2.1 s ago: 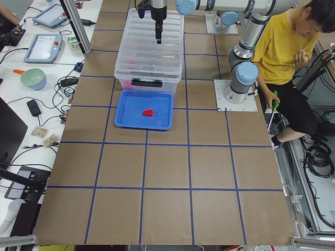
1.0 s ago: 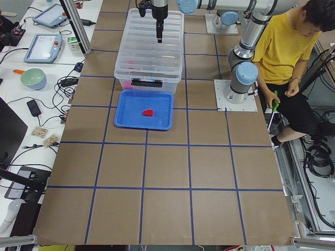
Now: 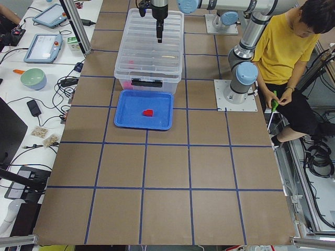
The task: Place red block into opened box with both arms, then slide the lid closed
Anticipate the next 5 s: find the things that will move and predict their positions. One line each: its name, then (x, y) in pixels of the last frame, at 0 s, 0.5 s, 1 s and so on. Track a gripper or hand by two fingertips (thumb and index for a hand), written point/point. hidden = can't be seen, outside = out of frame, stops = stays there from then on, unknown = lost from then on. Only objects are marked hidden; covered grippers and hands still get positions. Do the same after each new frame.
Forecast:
clear plastic lid: (152, 42) (152, 42) (152, 42) (152, 42) (152, 41) (152, 39) (152, 37) (152, 35) (153, 32) (153, 29) (154, 27)
hand on the right: (280, 100)/(279, 104) (279, 99)/(279, 104) (279, 99)/(278, 104) (279, 99)/(278, 105) (279, 99)/(278, 105) (279, 99)/(278, 105) (280, 99)/(279, 105) (280, 99)/(279, 105) (280, 99)/(279, 105) (284, 88)/(283, 94) (291, 73)/(289, 78)
robot's right gripper: outside (157, 4)/outside (154, 10)/(155, 3) (154, 13)/(155, 6) (154, 14)/(155, 8) (154, 14)/(155, 8) (153, 13)/(154, 6) (153, 9)/(154, 3) (154, 8)/(154, 0) (154, 5)/outside (154, 3)/outside

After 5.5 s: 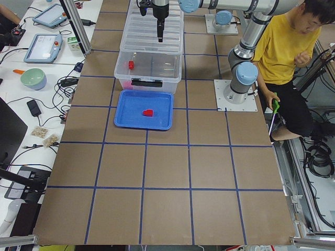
red block: (148, 112) (148, 112) (148, 112) (148, 112) (148, 112) (148, 112) (148, 112) (147, 112) (146, 107) (144, 84) (146, 76)
hand on the right: (297, 56)/(295, 60) (300, 50)/(300, 50) (302, 43)/(304, 40) (302, 40)/(306, 36) (301, 40)/(305, 36) (300, 41)/(304, 36) (300, 40)/(304, 36) (301, 39)/(305, 35) (302, 39)/(304, 36) (302, 41)/(298, 41) (302, 40)/(298, 42)
robot's left gripper: (161, 42)/(162, 32) (161, 43)/(162, 32) (159, 53)/(161, 42) (159, 87)/(161, 74) (149, 113)/(153, 100) (147, 118)/(150, 105) (149, 119)/(151, 107) (150, 118)/(151, 110) (145, 110)/(146, 105) (144, 91)/(145, 86) (149, 62)/(150, 58)
robot's right gripper: (154, 0)/outside outside outside outside outside outside outside stops

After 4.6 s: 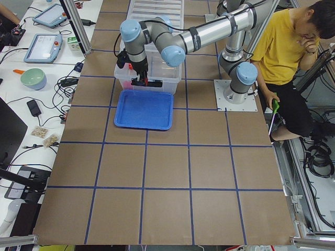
red block: (143, 81) (147, 75) (150, 70) (152, 70) (153, 75) hidden hidden hidden hidden hidden hidden
hand on the left: (280, 101)/(274, 110) (280, 101)/(274, 110) (280, 101)/(274, 110) (280, 101)/(274, 110) (280, 101)/(274, 110) (282, 98)/(277, 106) (285, 94)/(281, 101) (288, 91)/(285, 96) (288, 93)/(284, 97) (287, 97)/(282, 100) (284, 98)/(279, 101)
hand on the right: (302, 41)/(297, 41) (302, 40)/(298, 42) (303, 40)/(299, 43) (303, 39)/(299, 44) (303, 40)/(298, 45) (297, 57)/(292, 62) (289, 78)/(285, 83) (281, 99)/(279, 104) (282, 101)/(281, 104) (285, 97)/(285, 100) (286, 96)/(286, 99)
robot's left gripper: (145, 87)/(146, 82) (150, 62)/(151, 58) (154, 69)/(155, 65) (156, 76)/(156, 72) (157, 80)/(157, 76) (158, 81)/(158, 78) (155, 81)/(155, 71) (151, 68)/(152, 57) (150, 43)/(152, 33) (153, 41)/(155, 30) (154, 42)/(156, 31)

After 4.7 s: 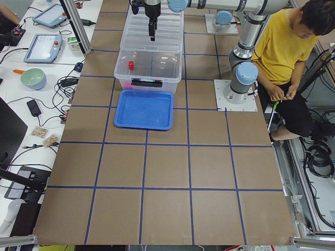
clear plastic lid: (154, 23) (154, 23) (154, 23) (154, 23) (154, 23) (154, 27) (153, 31) (153, 34) (152, 38) (152, 40) (152, 41)
hand on the left: (286, 98)/(281, 101) (282, 98)/(278, 102) (277, 98)/(274, 103) (274, 98)/(272, 103) stops
hand on the right: (287, 95)/(287, 98) (285, 96)/(284, 100) (283, 98)/(281, 101) (282, 98)/(279, 101) (285, 97)/(283, 99) (309, 94)/(314, 98) outside outside outside outside outside
robot's right gripper: outside outside outside outside outside (157, 1)/outside (156, 4)/outside (155, 7)/outside (155, 10)/(154, 2) stops

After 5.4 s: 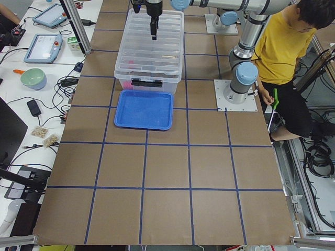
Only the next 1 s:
robot's right gripper: (153, 4)/outside (156, 2)/outside outside

